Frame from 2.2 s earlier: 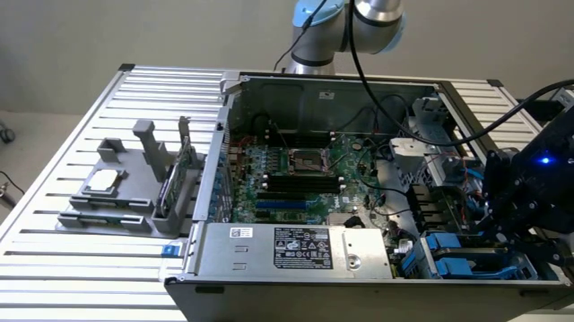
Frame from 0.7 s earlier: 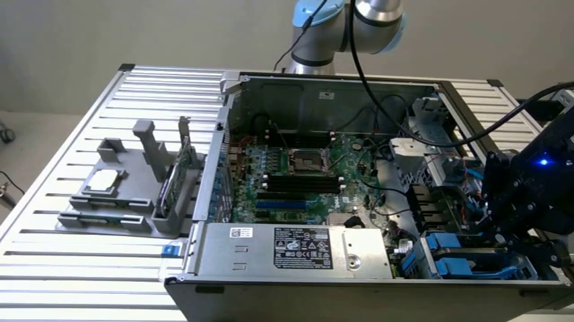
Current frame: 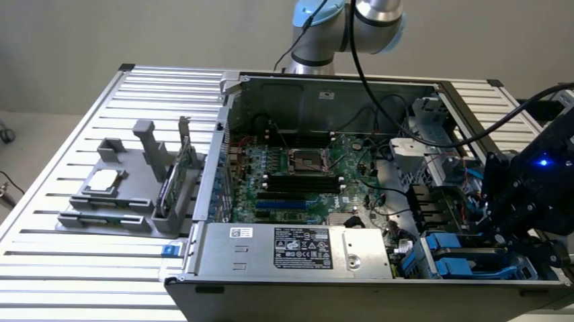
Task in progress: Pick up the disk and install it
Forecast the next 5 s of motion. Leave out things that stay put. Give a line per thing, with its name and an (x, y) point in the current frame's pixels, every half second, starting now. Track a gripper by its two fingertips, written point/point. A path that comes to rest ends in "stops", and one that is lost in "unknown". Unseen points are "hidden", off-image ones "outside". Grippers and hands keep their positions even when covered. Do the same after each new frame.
gripper: (484, 243)/(481, 237) (484, 243)/(481, 237) (483, 244)/(481, 238) (483, 244)/(480, 238) (483, 245)/(480, 239) (484, 247)/(479, 235) (489, 243)/(483, 230) (489, 242)/(483, 229) (483, 242)/(477, 229) (475, 242)/(469, 229) (471, 242)/(466, 229)

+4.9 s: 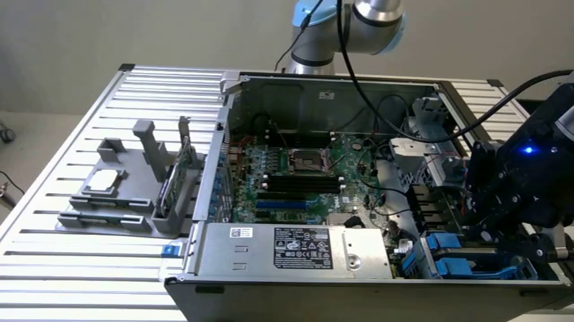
gripper: (471, 242)/(466, 229) (471, 242)/(466, 229) (471, 242)/(466, 229) (471, 242)/(466, 229) (472, 240)/(467, 228) (478, 235)/(472, 222) (484, 229)/(478, 216) (485, 226)/(478, 213) (482, 220)/(476, 207) stops

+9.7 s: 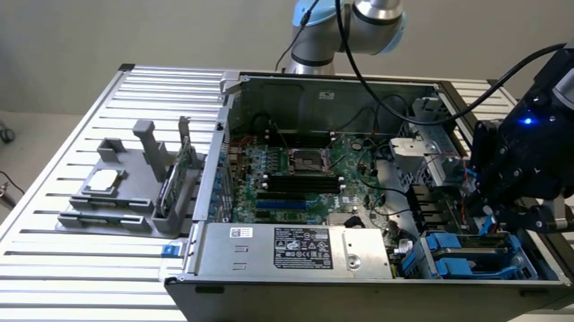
gripper: (473, 217)/(471, 212) (472, 219)/(470, 214) (472, 220)/(469, 215) (472, 221)/(470, 216) (472, 222)/(470, 217) (473, 224)/(471, 219) (474, 226)/(471, 221) (473, 228)/(471, 223) (473, 230)/(471, 225) stops

